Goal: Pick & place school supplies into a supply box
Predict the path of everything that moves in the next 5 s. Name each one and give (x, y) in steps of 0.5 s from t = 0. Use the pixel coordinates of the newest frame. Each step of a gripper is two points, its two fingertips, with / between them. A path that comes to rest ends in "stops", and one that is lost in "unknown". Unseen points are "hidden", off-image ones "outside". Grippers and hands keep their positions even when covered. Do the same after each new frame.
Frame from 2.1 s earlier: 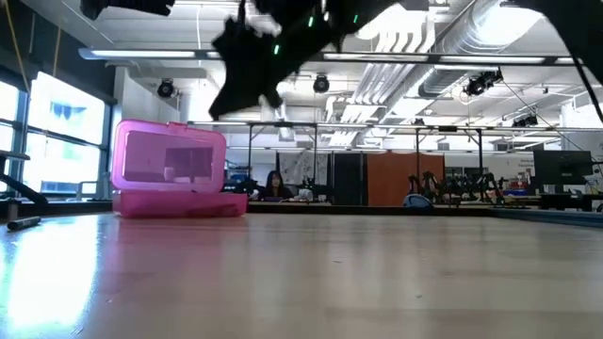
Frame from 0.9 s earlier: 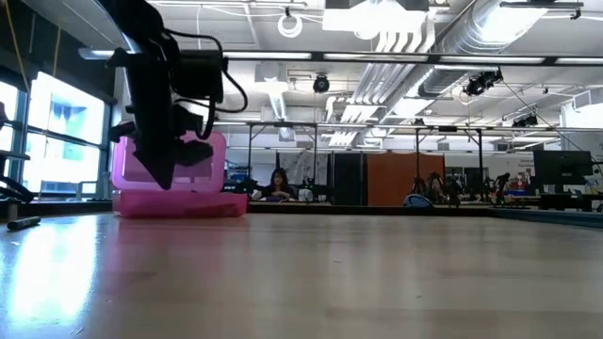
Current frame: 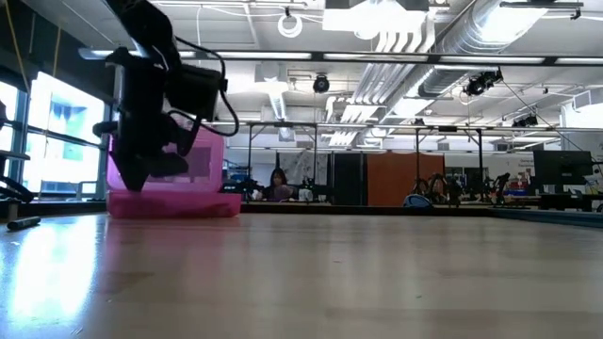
orange pencil: hidden hidden hidden hidden hidden hidden hidden hidden hidden (5, 227) (34, 229)
robot's left gripper: (137, 194)/(137, 195) (114, 102)/(115, 102) outside outside outside outside outside outside outside outside outside
robot's right gripper: outside (315, 4)/(315, 4) (283, 57)/(283, 57) (279, 64)/(279, 64) (278, 61)/(278, 61) (274, 51)/(274, 51) (274, 51)/(274, 51) (274, 51)/(274, 51) (275, 53)/(275, 53) (277, 59)/(277, 59) (277, 58)/(277, 58)

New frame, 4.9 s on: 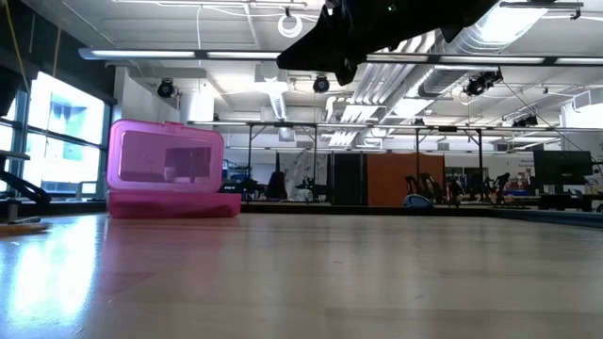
orange pencil: (21, 229) (89, 228) (149, 226) (151, 225) (152, 224) (160, 193) (168, 156) hidden hidden hidden hidden
robot's left gripper: outside (94, 227)/(95, 227) (155, 222)/(165, 222) (178, 242)/(189, 242) (185, 241)/(190, 242) (182, 173)/(184, 174) (191, 178)/(193, 179) (188, 193)/(196, 196) (199, 114)/(207, 116) (149, 59)/(154, 52) (13, 139)/(18, 135)
robot's right gripper: (277, 59)/(277, 59) (277, 58)/(277, 58) (277, 59)/(277, 59) (279, 65)/(279, 65) (279, 64)/(279, 64) (279, 65)/(279, 65) (280, 68)/(280, 68) (274, 83)/(274, 83) (198, 82)/(206, 89) (135, 139)/(151, 140) (172, 108)/(184, 106)

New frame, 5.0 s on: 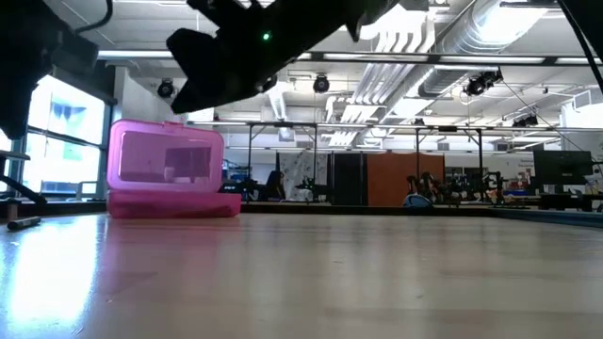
dark crayon: (24, 223) (24, 223) (37, 223) (152, 225) (278, 225) (341, 224) (347, 224) (345, 224) (353, 223) (369, 222) (368, 222)
robot's left gripper: (13, 139)/(18, 135) outside (24, 214)/(21, 225) (140, 206)/(142, 211) (167, 118)/(171, 120) (172, 79)/(178, 78) (174, 78)/(180, 77) stops
robot's right gripper: (172, 108)/(184, 106) (199, 111)/(209, 108) (192, 111)/(201, 109) (236, 111)/(241, 108) (277, 177)/(289, 175) (317, 214)/(329, 217) (306, 172)/(317, 173) (337, 215)/(347, 210) (332, 215)/(341, 212) (370, 214)/(379, 212) (362, 242)/(372, 239)

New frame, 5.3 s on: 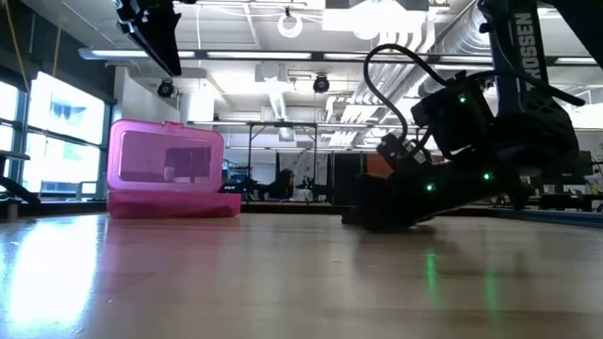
dark crayon: (366, 222) (287, 195) (209, 167) hidden hidden hidden hidden hidden hidden hidden hidden
robot's left gripper: (176, 76)/(181, 75) outside outside outside outside outside outside outside outside (48, 219)/(50, 220) (123, 232)/(130, 234)
robot's right gripper: (355, 248)/(361, 246) (311, 185)/(312, 185) (179, 118)/(180, 119) (163, 168)/(166, 168) (134, 149)/(143, 150) (186, 135)/(192, 131) (223, 139)/(227, 135) (216, 133)/(221, 129) (211, 129)/(215, 125) (231, 29)/(235, 27) outside

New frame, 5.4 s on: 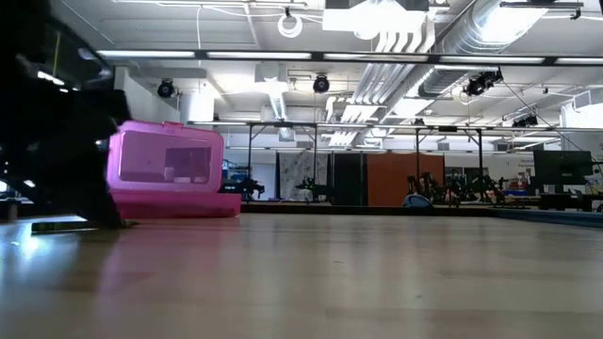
yellow-green crayon: (84, 225) (87, 226) (88, 226) (89, 226) (89, 226) (112, 197) (140, 161) (151, 174) hidden hidden hidden
robot's left gripper: (100, 230)/(110, 230) (83, 240)/(91, 243) (95, 231)/(102, 234) (115, 237)/(121, 240) (110, 240)/(113, 242) (144, 182)/(148, 181) (167, 151)/(172, 151) (162, 179)/(171, 181) (187, 119)/(195, 120) (154, 93)/(156, 94) (142, 121)/(142, 121)
robot's right gripper: outside outside outside outside outside outside outside/(337, 6) (338, 16)/(339, 21) (299, 54)/(301, 56) (258, 130)/(260, 130) (241, 187)/(241, 187)

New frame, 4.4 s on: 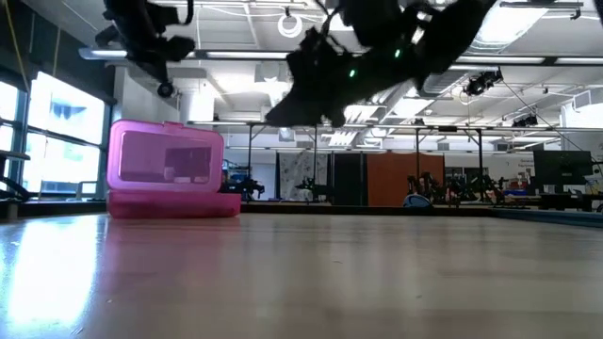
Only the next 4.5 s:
pink plastic supply box: (172, 169) (172, 169) (173, 169) (174, 182) (179, 192) (183, 198) stops
robot's left gripper: (167, 82)/(168, 82) (140, 121)/(140, 121) (166, 141)/(166, 141) (180, 144)/(180, 144) (152, 193)/(152, 193) (185, 169)/(185, 169) (184, 72)/(185, 72) (134, 47)/(134, 47) (123, 14)/(122, 13) (119, 26)/(115, 23)
robot's right gripper: (267, 114)/(270, 116) (243, 180)/(243, 180) (243, 196)/(243, 196) (258, 176)/(258, 176) (245, 139)/(245, 139) (248, 159)/(248, 159) (270, 87)/(270, 87) (405, 11)/(405, 11) (497, 30)/(497, 30) (496, 47)/(496, 47)

